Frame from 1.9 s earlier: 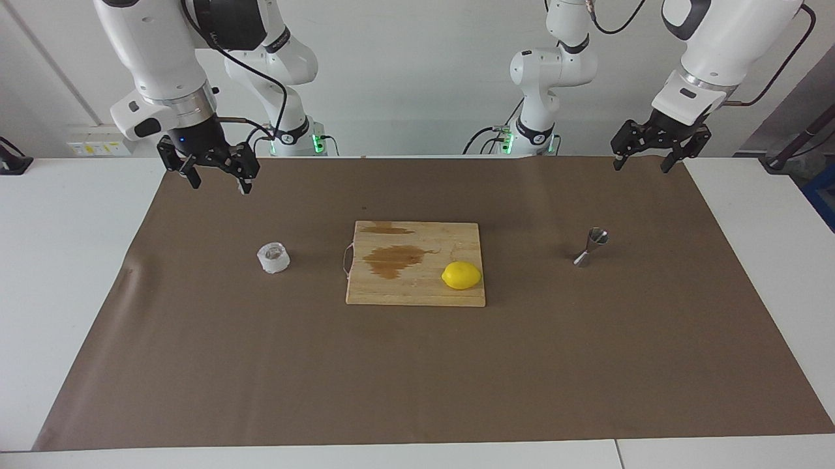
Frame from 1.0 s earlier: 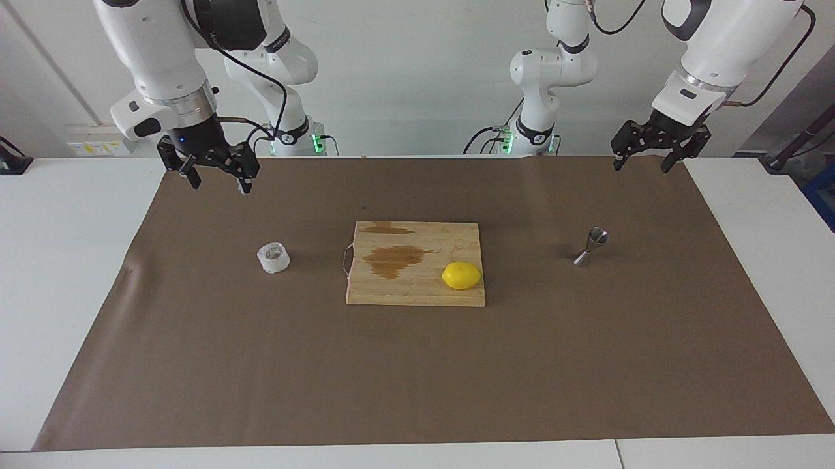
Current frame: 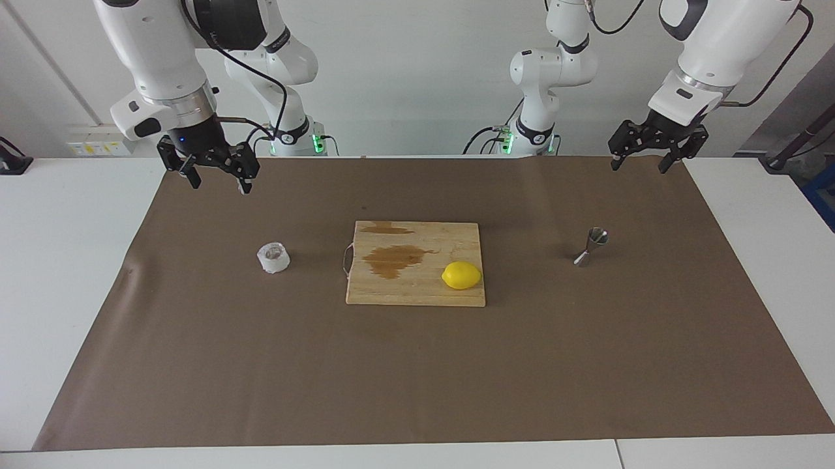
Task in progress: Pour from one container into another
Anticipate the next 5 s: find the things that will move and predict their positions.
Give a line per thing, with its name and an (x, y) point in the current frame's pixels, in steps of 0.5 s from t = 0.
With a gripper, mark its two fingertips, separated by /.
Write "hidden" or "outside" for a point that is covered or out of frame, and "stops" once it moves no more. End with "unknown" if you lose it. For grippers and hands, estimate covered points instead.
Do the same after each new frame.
robot's left gripper: (618, 169)/(660, 169) (607, 194)/(643, 192) (597, 221)/(622, 210) (593, 231)/(610, 213) (602, 240)/(609, 216) (601, 251)/(601, 225) (600, 253)/(599, 225) stops

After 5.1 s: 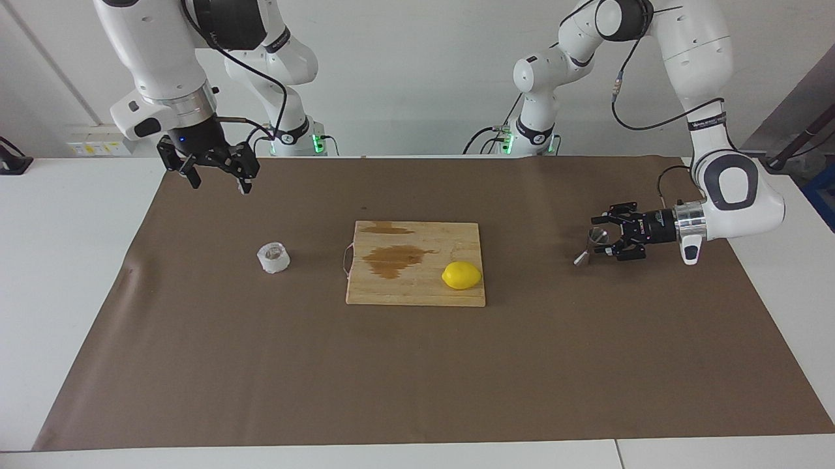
metal jigger: (591, 246) (591, 246) (590, 247) (587, 247) (568, 247) (518, 250) (472, 256) (455, 258) (415, 255) (400, 259) (401, 260)
robot's left gripper: (596, 249)/(593, 223) (596, 248)/(594, 223) (597, 246)/(594, 225) (594, 244)/(592, 228) (580, 243)/(579, 227) (524, 247)/(524, 230) (471, 255)/(468, 236) (454, 261)/(449, 241) (393, 251)/(387, 233) (399, 258)/(392, 242) (397, 257)/(390, 241)

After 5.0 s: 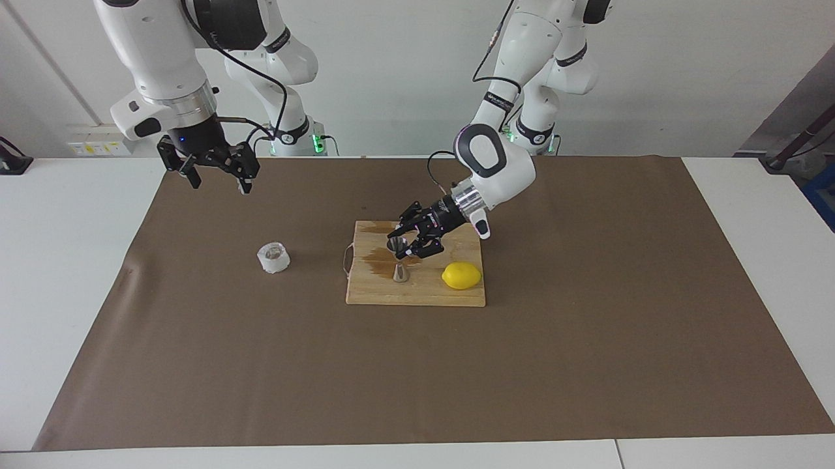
small translucent cup: (273, 258) (273, 258) (273, 258) (273, 258) (273, 258) (273, 258) (275, 259) (281, 261) (298, 260) (321, 257) (341, 255)
robot's left gripper: (397, 257)/(390, 241) (404, 260)/(392, 232) (404, 237)/(390, 210) (426, 221)/(424, 199) (453, 207)/(466, 191) (473, 195)/(499, 185) (528, 192)/(558, 180) (595, 180)/(630, 170) (617, 160)/(652, 147) stops
robot's right gripper: (200, 185)/(247, 190) (199, 185)/(246, 190) (198, 196)/(246, 193) (226, 223)/(263, 201) (237, 263)/(254, 233) (258, 278)/(268, 248) (266, 280)/(275, 250) (273, 275)/(278, 259) (295, 273)/(301, 257) (325, 269)/(332, 254) (344, 266)/(351, 251)

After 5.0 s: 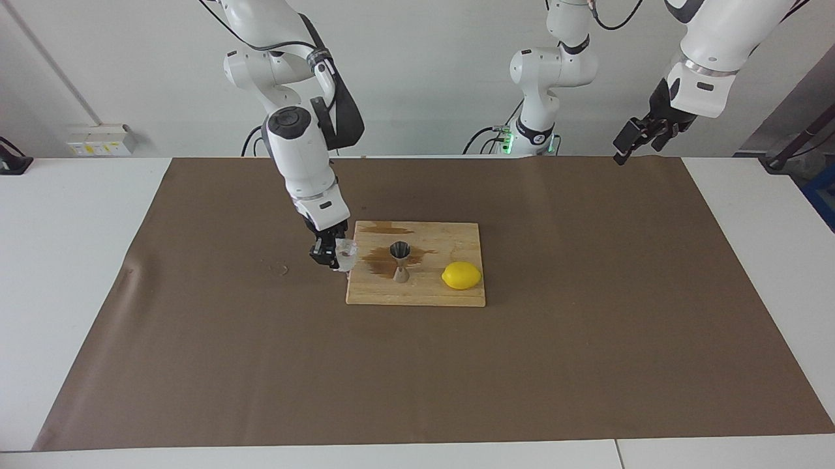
small translucent cup: (343, 255) (375, 254) (380, 253) (379, 253) (380, 251) (381, 250) (378, 249) (378, 248) (375, 249) (365, 252) (328, 266)
robot's right gripper: (346, 266)/(352, 251) (367, 263)/(371, 249) (374, 264)/(376, 252) (373, 263)/(374, 250) (377, 260)/(377, 247) (376, 260)/(377, 247) (373, 259)/(376, 246) (372, 257)/(376, 245) (369, 259)/(373, 246) (358, 264)/(363, 249) (320, 280)/(325, 263)

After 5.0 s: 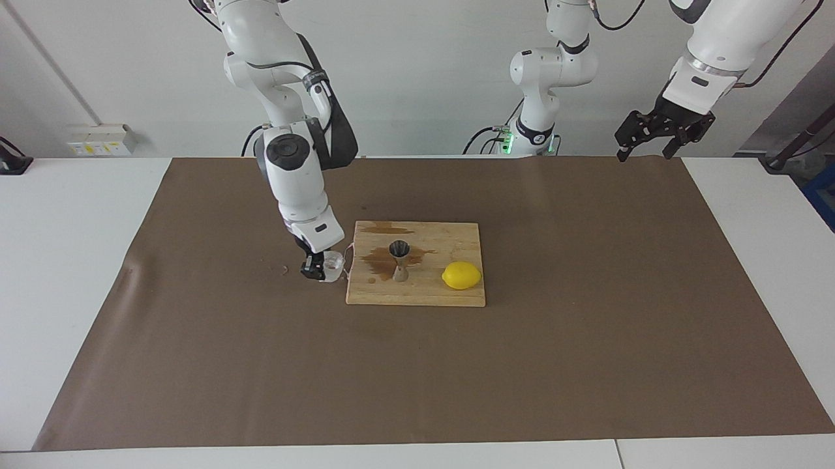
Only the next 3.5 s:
small translucent cup: (330, 266) (286, 268) (274, 266) stops
robot's right gripper: (322, 279)/(327, 263) (283, 282)/(289, 266) (263, 280)/(275, 254) (236, 266)/(264, 237) (218, 253)/(260, 231) (221, 224)/(267, 222) (212, 196)/(259, 200) (215, 192)/(261, 196)

